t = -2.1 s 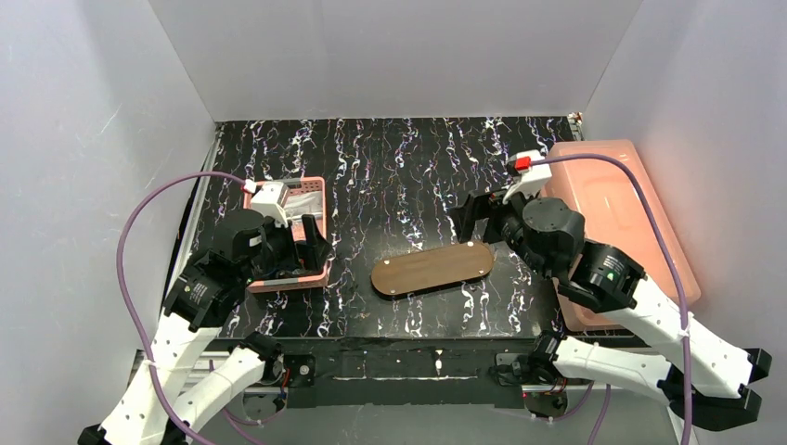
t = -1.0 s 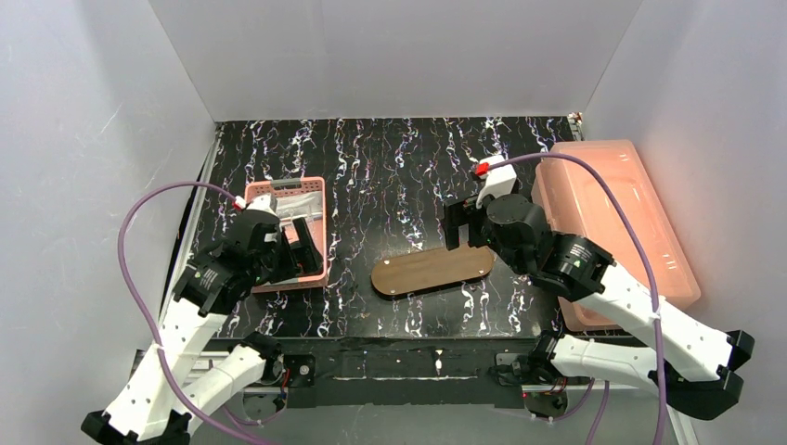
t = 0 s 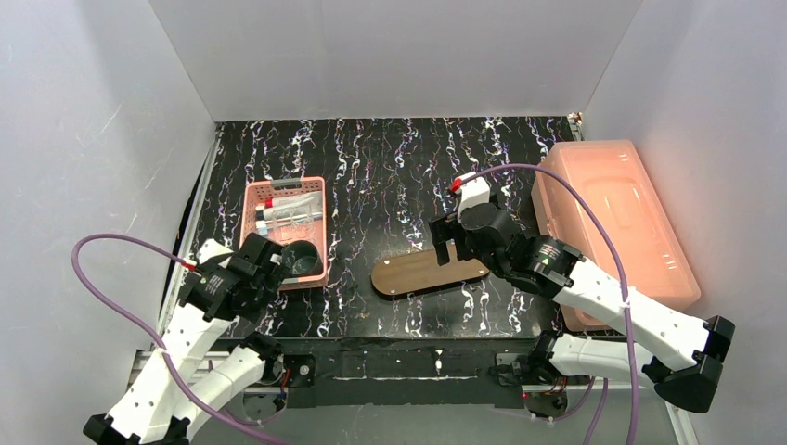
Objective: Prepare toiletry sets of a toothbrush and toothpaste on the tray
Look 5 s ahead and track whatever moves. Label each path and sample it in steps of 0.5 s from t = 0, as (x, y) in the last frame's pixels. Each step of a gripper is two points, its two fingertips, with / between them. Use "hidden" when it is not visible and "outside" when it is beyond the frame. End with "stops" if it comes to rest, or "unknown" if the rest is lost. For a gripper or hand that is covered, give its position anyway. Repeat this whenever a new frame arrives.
pink basket holding cups and toiletries: (285, 234) (285, 234) (285, 234) (285, 234) (285, 234) (293, 230) (306, 224) (333, 212) (365, 204) (388, 202) (402, 202)
robot's left gripper: (265, 301)/(283, 276) (271, 296)/(280, 280) (275, 293)/(282, 280) (277, 287)/(283, 276) (281, 286)/(284, 280) (282, 285)/(285, 280) (288, 270)/(292, 266) (302, 244)/(306, 242) (323, 222)/(326, 221) (341, 205)/(344, 204) (350, 198)/(352, 198)
robot's right gripper: (434, 240)/(471, 224) (435, 243)/(472, 227) (436, 244)/(472, 229) (435, 246)/(471, 230) (433, 247)/(469, 231) (434, 249)/(470, 233) (436, 249)/(472, 233) (441, 252)/(477, 236) (445, 258)/(481, 242) (445, 270)/(479, 253) (446, 276)/(480, 259)

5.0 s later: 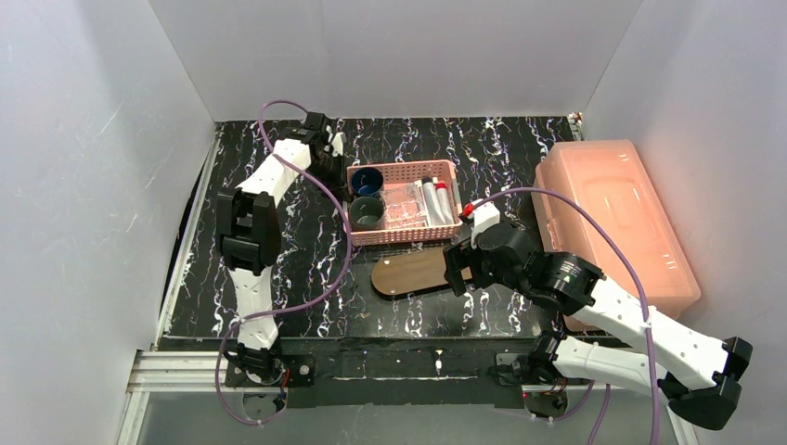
oval wooden tray: (433, 268) (433, 268) (433, 268) (433, 268) (433, 268) (433, 268) (432, 269) (432, 269) (425, 272) (411, 276) (403, 279)
robot's left gripper: (348, 200)/(351, 200) (350, 197)/(353, 197) (341, 193)/(357, 193) (333, 183)/(352, 183) (325, 209)/(352, 211) (328, 233)/(356, 238) (331, 240)/(357, 247) stops
robot's right gripper: (445, 275)/(479, 257) (447, 276)/(482, 261) (447, 274)/(482, 260) (452, 267)/(489, 255) (464, 256)/(502, 249) (467, 255)/(502, 251) (463, 255)/(497, 252) (464, 254)/(496, 254) (457, 258)/(487, 257) (447, 271)/(474, 268) (439, 285)/(467, 280)

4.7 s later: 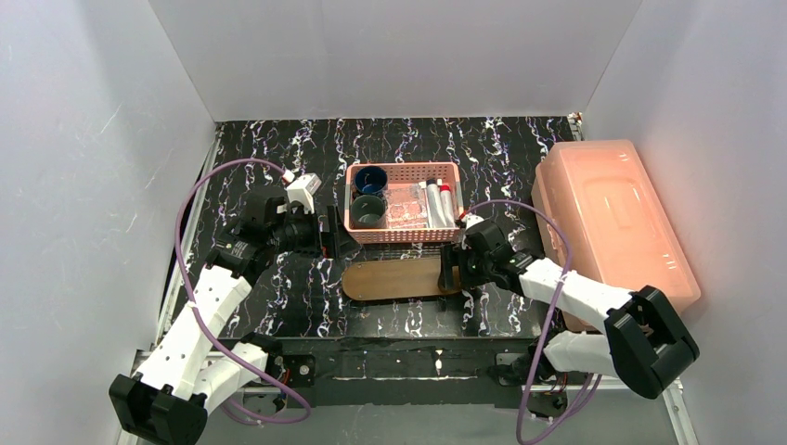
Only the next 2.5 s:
robot's left gripper: (331, 240)/(357, 246) (327, 266)/(355, 265) (327, 279)/(356, 270) (335, 286)/(361, 276) (343, 284)/(367, 277) (348, 284)/(362, 281)

